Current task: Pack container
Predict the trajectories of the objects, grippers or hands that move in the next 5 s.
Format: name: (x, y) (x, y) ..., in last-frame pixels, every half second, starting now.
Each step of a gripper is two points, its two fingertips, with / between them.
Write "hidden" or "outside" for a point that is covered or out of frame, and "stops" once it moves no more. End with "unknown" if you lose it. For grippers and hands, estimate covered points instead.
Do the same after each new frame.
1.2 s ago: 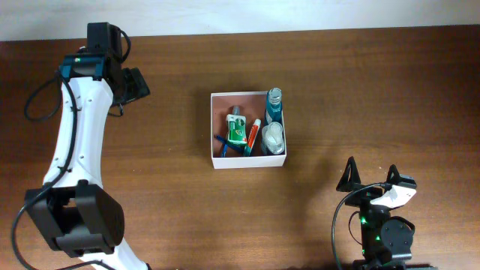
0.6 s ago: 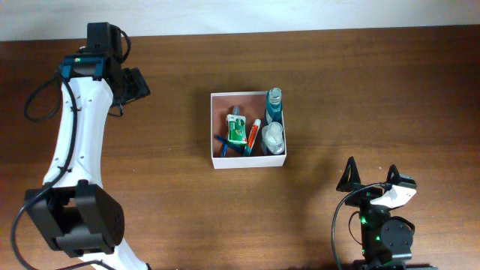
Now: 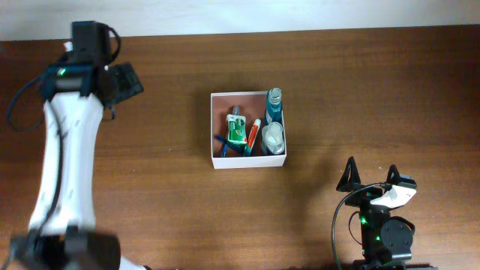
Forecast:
robot's left gripper: (91, 103)/(130, 85) (88, 172)/(127, 149) (98, 185)/(132, 165) (98, 182)/(136, 167) (104, 179)/(144, 169) (112, 175)/(153, 170) stops

